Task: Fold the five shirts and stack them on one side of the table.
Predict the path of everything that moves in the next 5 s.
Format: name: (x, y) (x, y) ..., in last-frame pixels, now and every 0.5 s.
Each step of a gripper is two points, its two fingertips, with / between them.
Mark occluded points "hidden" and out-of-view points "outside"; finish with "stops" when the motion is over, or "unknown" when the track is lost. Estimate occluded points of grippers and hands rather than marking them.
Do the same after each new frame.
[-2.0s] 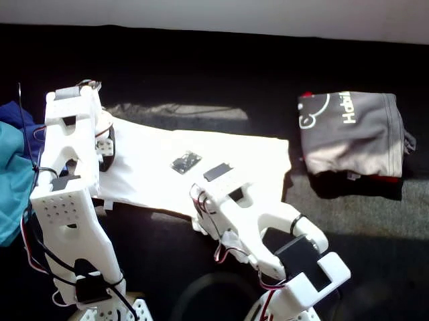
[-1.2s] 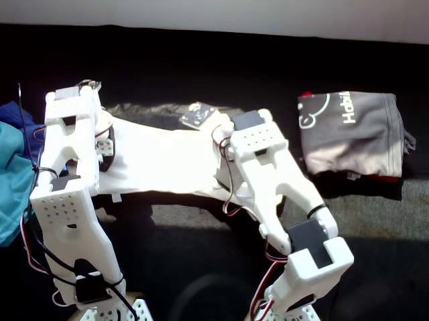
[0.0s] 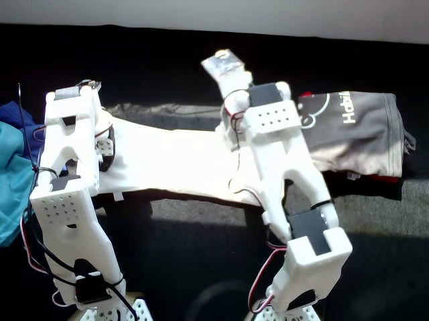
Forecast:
white shirt: (186, 162) (186, 162) (186, 162) (186, 162) (186, 162) (186, 162) (186, 162) (186, 162) (186, 162) (166, 167) (164, 169)
left gripper: (106, 169)/(100, 169) (106, 169)/(100, 169) (106, 169)/(100, 169) (106, 169)/(100, 169) (106, 169)/(100, 169) (90, 155)/(83, 156) (101, 151)/(72, 162) (103, 152)/(76, 164) (101, 154)/(92, 159) (74, 162)/(68, 165) (87, 154)/(81, 155)
right gripper: (238, 151)/(245, 148) (219, 176)/(226, 173) (235, 180)/(242, 176) (251, 183)/(259, 180) (279, 188)/(286, 186) (280, 193)/(287, 191) (278, 197)/(286, 194) (278, 199)/(286, 196) (279, 199)/(287, 197) (297, 219)/(305, 217) (298, 240)/(306, 238)

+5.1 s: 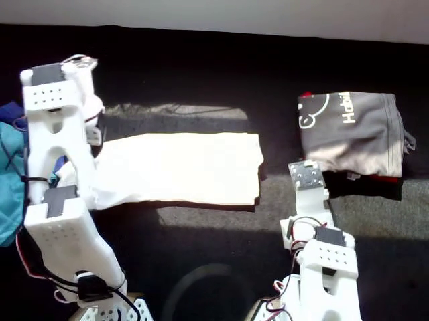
white shirt: (164, 170) (199, 167) (209, 165) (209, 169) stops
left gripper: (92, 151)/(85, 152) (187, 151)/(181, 148) (240, 158)/(235, 154) (229, 157)/(220, 152) (219, 156)/(206, 151) (184, 147)/(174, 146) (167, 133)/(158, 132) (139, 165)/(130, 164) (124, 187)/(116, 186) (141, 185)/(133, 183) (125, 191)/(117, 190)
right gripper: (298, 244)/(306, 243) (300, 244)/(308, 244) (300, 244)/(308, 244) (300, 244)/(308, 244) (300, 244)/(308, 244) (300, 244)/(308, 244) (310, 210)/(320, 210) (265, 176)/(282, 175) (245, 152)/(267, 149) (247, 152)/(269, 150) (241, 196)/(262, 190)

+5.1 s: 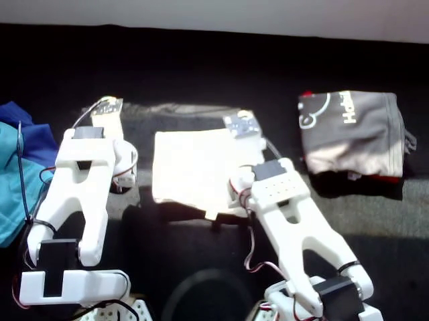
white shirt: (206, 171) (208, 168) (210, 167) (210, 167) (210, 167) (210, 167) (243, 145) (306, 125) (339, 124) (351, 131) (357, 134)
left gripper: (119, 193)/(111, 192) (118, 193)/(110, 192) (117, 193)/(109, 193) (117, 193)/(109, 193) (115, 193)/(107, 193) (107, 195)/(99, 195) (104, 195)/(96, 195) (105, 195)/(97, 195) (105, 195)/(97, 195) (105, 195)/(97, 195) (95, 193)/(87, 194)
right gripper: (239, 207)/(261, 200) (252, 194)/(273, 189) (260, 183)/(281, 181) (249, 174)/(276, 178) (245, 162)/(270, 165) (245, 160)/(259, 162) (269, 137)/(278, 137) (324, 120)/(332, 121) (362, 121)/(370, 123) (384, 122)/(392, 125) (395, 119)/(409, 124)

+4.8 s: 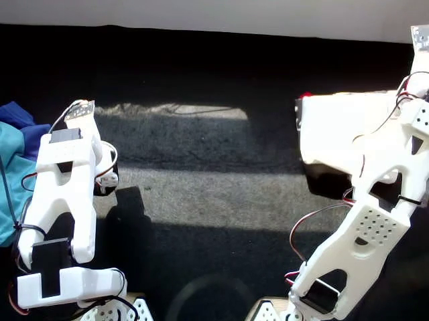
turquoise shirt: (17, 183) (17, 183) (17, 183) (17, 183) (19, 181) (25, 175) (87, 174) (123, 186) (131, 194) stops
left gripper: (105, 195)/(97, 195) (67, 185)/(59, 189) (23, 199)/(0, 217) (18, 212)/(0, 228) (17, 217)/(5, 229) (36, 191)/(30, 196) (142, 188)/(136, 186) (195, 191)/(165, 181) (130, 173)/(90, 177) outside outside
right gripper: (398, 122)/(405, 126) (393, 114)/(414, 122) (388, 110)/(410, 118) (352, 130)/(375, 134) (322, 147)/(347, 148) (318, 151)/(343, 152) (345, 174)/(368, 181) (351, 179)/(374, 188) (327, 164)/(351, 168) (249, 174)/(274, 167) (164, 202)/(187, 182)

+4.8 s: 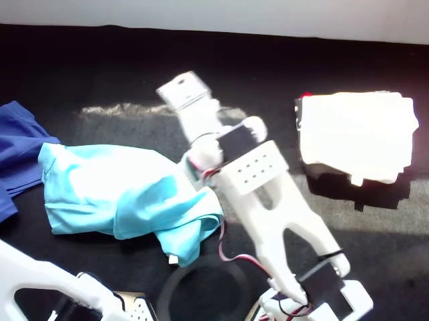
turquoise shirt: (132, 196) (132, 196) (134, 194) (150, 181) (170, 177) (174, 177) (174, 177) (174, 177) (174, 177) stops
left gripper: outside outside outside (30, 226)/(0, 252) (40, 221)/(9, 246) (32, 226)/(2, 252) outside outside outside outside outside
right gripper: (195, 185)/(220, 169) (129, 218)/(148, 195) (126, 196)/(138, 183) (209, 117)/(217, 114) (254, 112)/(272, 109) (221, 121)/(245, 113) (164, 160)/(185, 145) (105, 205)/(122, 184) (86, 220)/(100, 200) (93, 215)/(104, 200) (100, 210)/(108, 201)

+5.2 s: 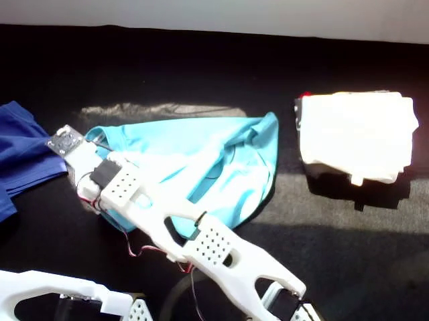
turquoise shirt: (177, 175) (196, 149) (225, 138) (225, 139) (225, 140) (226, 139) (226, 139) (225, 136) (220, 124) (205, 121) (192, 124)
left gripper: outside (58, 233)/(25, 253) (170, 219)/(131, 209) (189, 228)/(155, 213) (205, 235)/(176, 216) (215, 235)/(187, 215) (219, 232)/(196, 217) (197, 216)/(191, 212) (151, 166)/(144, 163) (116, 120)/(109, 118) (88, 115)/(80, 112)
right gripper: (103, 208)/(110, 201) (168, 98)/(176, 94) (255, 61)/(263, 61) (256, 62)/(264, 62) (257, 63)/(264, 63) (257, 63)/(264, 63) (257, 63)/(264, 63) (258, 58)/(265, 58) (265, 32)/(272, 31) (275, 6)/(283, 5) (279, 6)/(288, 6)

